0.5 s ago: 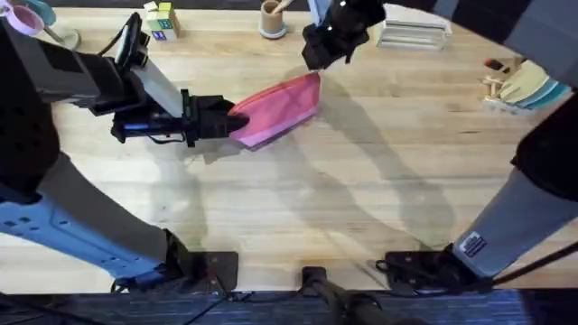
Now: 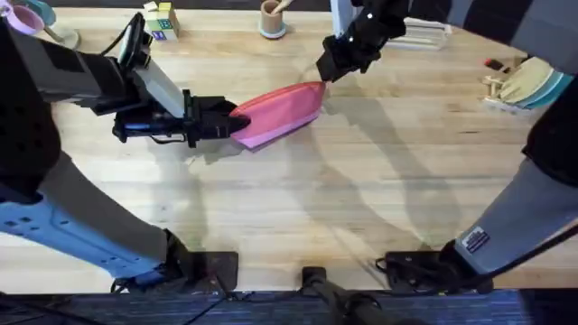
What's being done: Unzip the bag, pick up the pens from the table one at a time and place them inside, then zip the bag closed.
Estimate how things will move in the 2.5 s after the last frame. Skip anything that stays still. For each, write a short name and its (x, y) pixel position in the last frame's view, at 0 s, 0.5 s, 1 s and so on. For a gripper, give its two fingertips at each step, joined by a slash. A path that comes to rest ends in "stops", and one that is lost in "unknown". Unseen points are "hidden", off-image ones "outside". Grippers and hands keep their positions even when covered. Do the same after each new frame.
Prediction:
robot's left gripper: (248, 117)/(248, 117) (247, 118)/(247, 118) (243, 115)/(246, 124) (241, 106)/(249, 132) (218, 91)/(230, 120) (169, 86)/(205, 103)
robot's right gripper: (331, 75)/(331, 75) (331, 70)/(345, 66) (348, 54)/(390, 30) (368, 58)/(415, 30) (382, 66)/(432, 36) (393, 62)/(448, 31)

